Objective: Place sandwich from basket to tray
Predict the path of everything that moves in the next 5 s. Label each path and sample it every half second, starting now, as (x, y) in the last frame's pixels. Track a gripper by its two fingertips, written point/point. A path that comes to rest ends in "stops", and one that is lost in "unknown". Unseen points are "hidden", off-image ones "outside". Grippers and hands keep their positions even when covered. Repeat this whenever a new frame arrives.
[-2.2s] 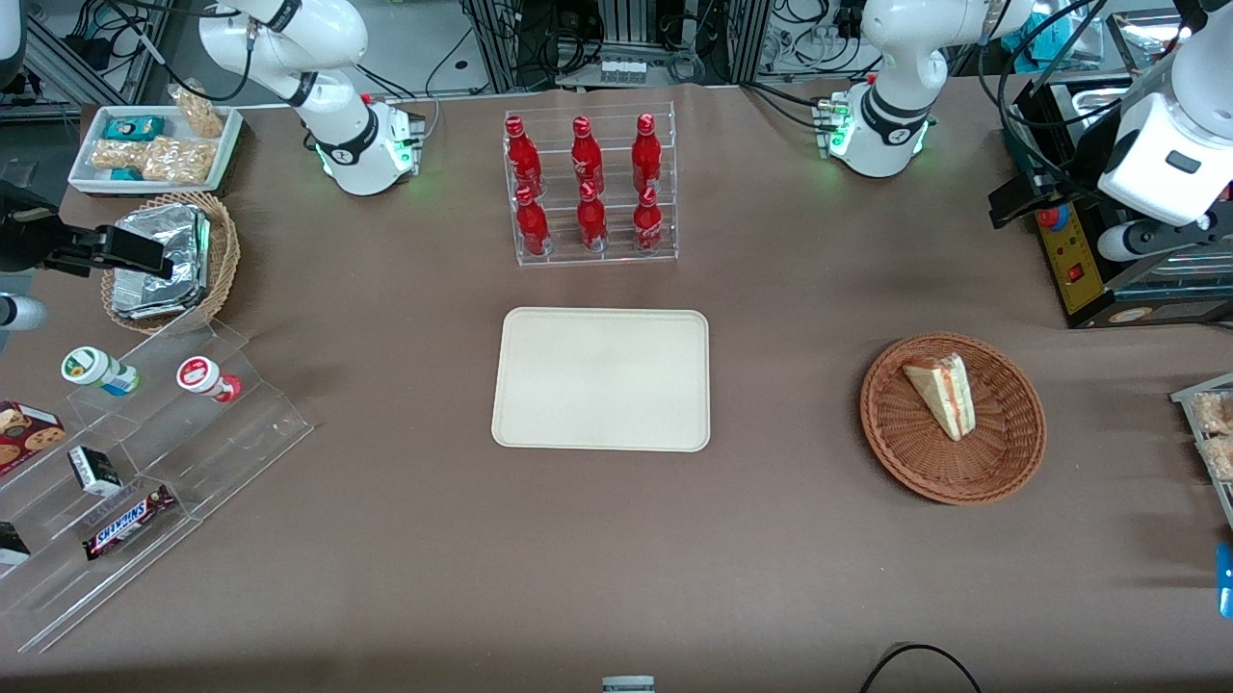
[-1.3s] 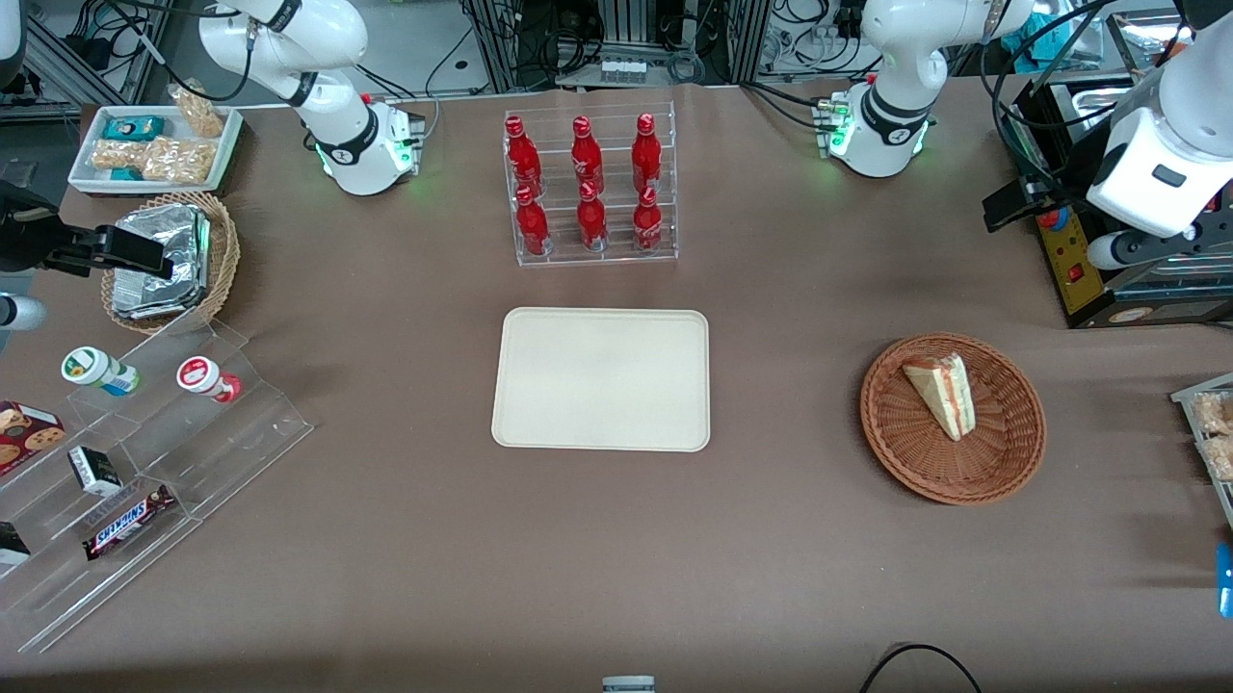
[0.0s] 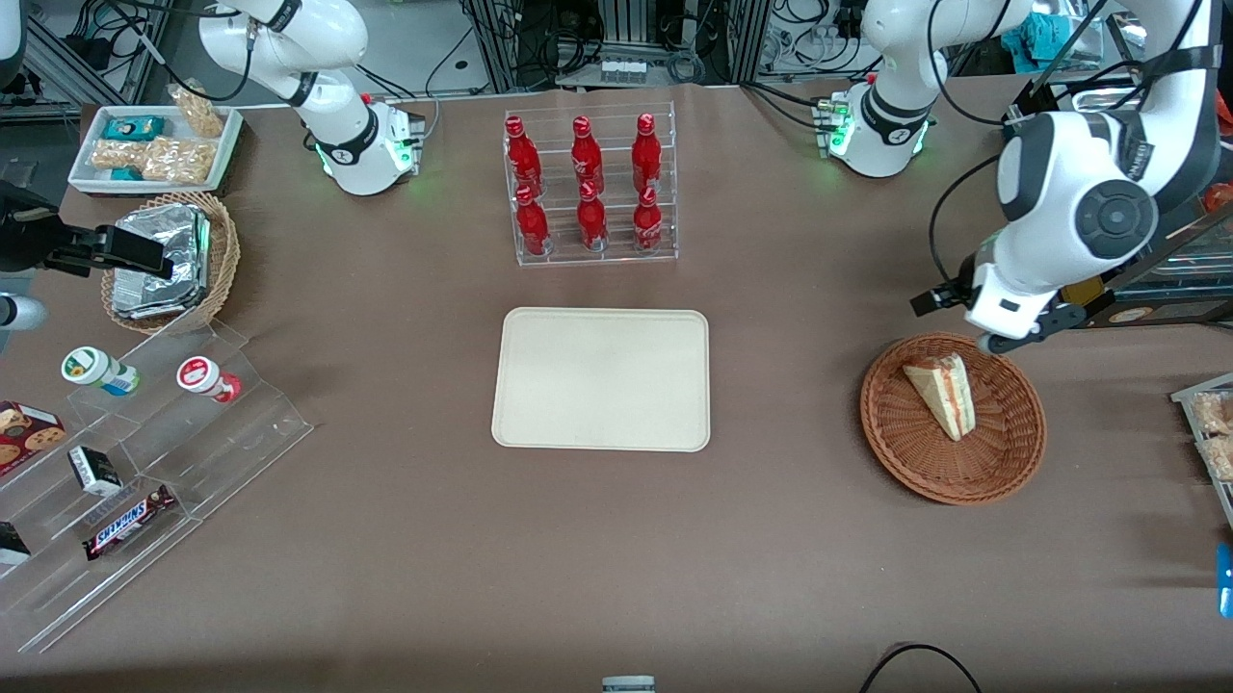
triangular sandwich: (942, 393) (942, 393) (942, 393) (942, 393) (942, 393) (942, 394) (942, 395) (898, 387) (805, 368) (699, 344) (654, 364)
gripper: (922, 308)/(976, 286) (934, 345)/(978, 315) (933, 368)/(973, 337) (930, 380)/(968, 349) (915, 386)/(952, 358) (918, 384)/(946, 363) (929, 379)/(937, 373) (904, 365)/(912, 362) (792, 331)/(801, 329) (690, 298)/(698, 298) (647, 329)/(656, 328)

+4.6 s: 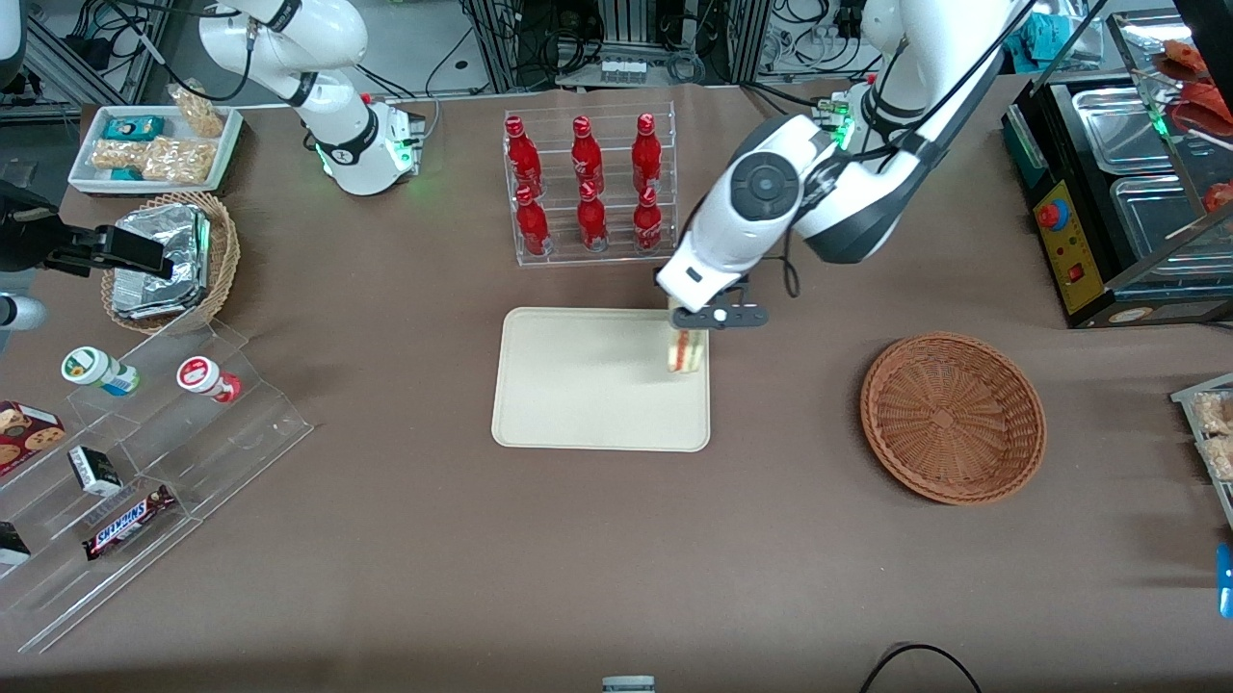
triangular sandwich: (684, 341) (649, 368) (624, 370) (615, 377) stops
gripper: (681, 298)/(690, 298) (641, 334)/(650, 332) (618, 337)/(627, 336) (607, 349)/(617, 348) (592, 351)/(624, 345) (598, 370)/(648, 355) (688, 390)/(740, 358) (821, 387)/(877, 353) (946, 336)/(1017, 305) (1013, 287)/(1089, 261) (985, 248)/(1061, 225)

